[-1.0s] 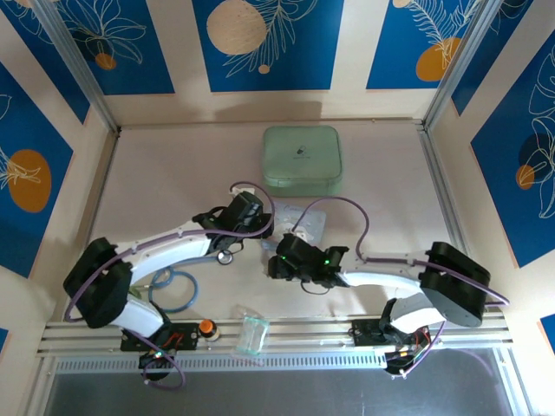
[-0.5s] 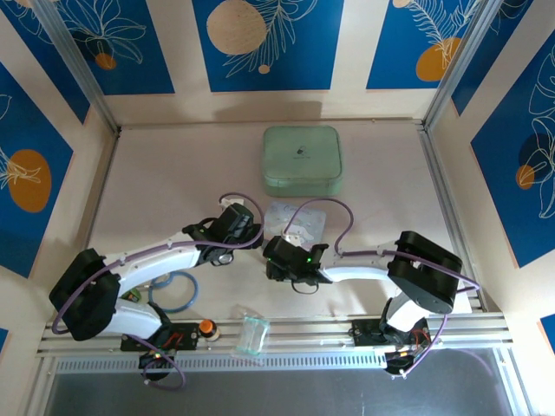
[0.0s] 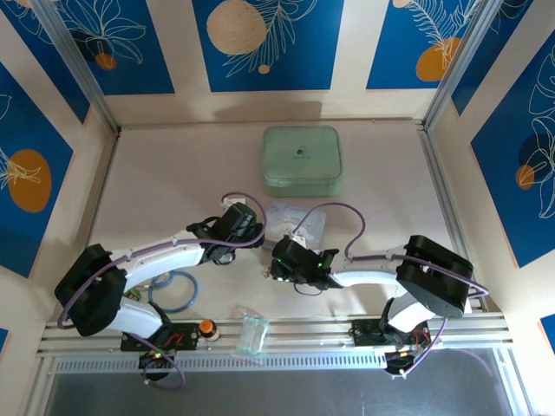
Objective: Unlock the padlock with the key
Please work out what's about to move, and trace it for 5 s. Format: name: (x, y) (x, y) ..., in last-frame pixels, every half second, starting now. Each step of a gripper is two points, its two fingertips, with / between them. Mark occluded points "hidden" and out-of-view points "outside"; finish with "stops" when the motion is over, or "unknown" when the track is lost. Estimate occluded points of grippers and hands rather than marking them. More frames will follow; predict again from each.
lavender tin box: (295, 229) (298, 227) (302, 225) (310, 225) (319, 225) (326, 225) (329, 225) (333, 225) (340, 225) (345, 226) (345, 225)
brass padlock: (272, 263) (278, 260) (284, 256) (294, 256) (304, 256) (313, 257) (321, 259) (329, 261) (333, 260) (338, 257) (347, 250)
small silver key: (266, 273) (272, 270) (278, 267) (289, 267) (300, 266) (308, 267) (314, 269) (320, 272) (324, 269) (329, 264) (338, 257)
robot's left gripper: (232, 231)/(257, 231) (248, 214)/(274, 217) (258, 211)/(279, 214) (263, 221)/(282, 221) (261, 227)/(288, 231) (303, 203)/(322, 209) (290, 215)/(304, 216) (287, 226)/(300, 227) (282, 222)/(310, 230) (321, 212)/(338, 239) (326, 214)/(339, 241)
robot's right gripper: (277, 267)/(281, 267) (287, 265)/(288, 265) (287, 259)/(287, 259) (293, 260)/(293, 260) (313, 259)/(314, 259) (317, 261)/(317, 261) (320, 261)/(320, 261) (332, 268)/(332, 268) (341, 263)/(341, 263) (341, 262)/(341, 262) (350, 254)/(350, 254)

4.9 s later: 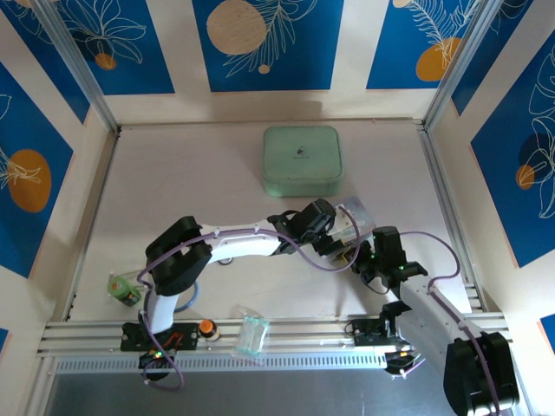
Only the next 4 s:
lavender tin box: (345, 226) (343, 223) (332, 216) (320, 209) stops
brass padlock: (344, 254) (355, 246) (362, 248) (367, 252) stops
small silver key: (335, 260) (346, 251) (353, 254) (360, 260) (364, 263) stops
robot's left gripper: (326, 214)/(339, 241) (325, 213)/(338, 239) (301, 201)/(319, 224) (279, 193)/(302, 213) (267, 191)/(291, 210) (202, 181)/(235, 185) (156, 193)/(187, 192) (160, 203)/(190, 203) (161, 197)/(191, 197)
robot's right gripper: (347, 257)/(347, 257) (358, 249)/(358, 249) (363, 246)/(363, 246) (370, 253)/(372, 255) (373, 248)/(383, 254) (361, 205)/(391, 213) (358, 200)/(386, 202) (355, 193)/(384, 195) (355, 191)/(383, 192)

